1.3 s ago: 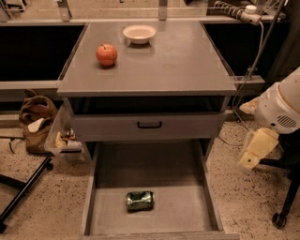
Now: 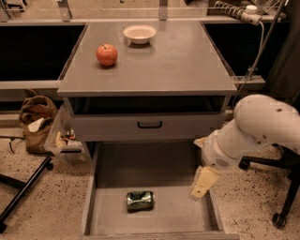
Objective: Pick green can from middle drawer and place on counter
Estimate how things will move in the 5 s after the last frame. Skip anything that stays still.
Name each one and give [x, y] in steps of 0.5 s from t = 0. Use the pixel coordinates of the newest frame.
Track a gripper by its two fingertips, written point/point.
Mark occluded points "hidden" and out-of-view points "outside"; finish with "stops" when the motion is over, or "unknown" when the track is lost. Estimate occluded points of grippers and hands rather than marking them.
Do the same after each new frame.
robot gripper with yellow fingers: [193, 198]/[195, 142] [186, 202]/[187, 150] [181, 204]/[183, 154] [171, 206]/[173, 158] [158, 207]/[162, 161] [151, 208]/[156, 163] [152, 208]/[157, 165] [151, 210]/[154, 170] [147, 215]/[147, 178] [141, 215]/[142, 182] [136, 209]/[138, 189]

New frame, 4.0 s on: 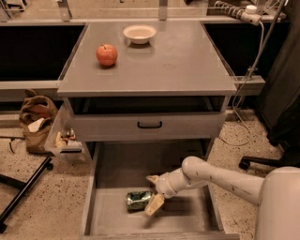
green can: [140, 201] [140, 201] [140, 202] [142, 196] [146, 181] [150, 166] [150, 162] [153, 150] [155, 118] [154, 87] [152, 67]
robot gripper with yellow fingers: [147, 215]/[147, 178] [141, 215]/[142, 182] [136, 209]/[138, 189] [139, 202]/[140, 185] [144, 188]/[144, 171] [147, 173]/[148, 156] [148, 169]/[149, 152] [150, 157]/[151, 140] [151, 124]/[153, 106] [149, 93]/[151, 76] [146, 73]/[149, 57]

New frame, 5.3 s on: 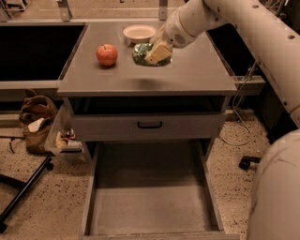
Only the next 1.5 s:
green can: [152, 55] [152, 65] [152, 70] [152, 70]
robot gripper with yellow fingers: [146, 60]/[149, 45] [146, 70]/[149, 56] [146, 74]/[148, 61] [146, 74]/[149, 61]

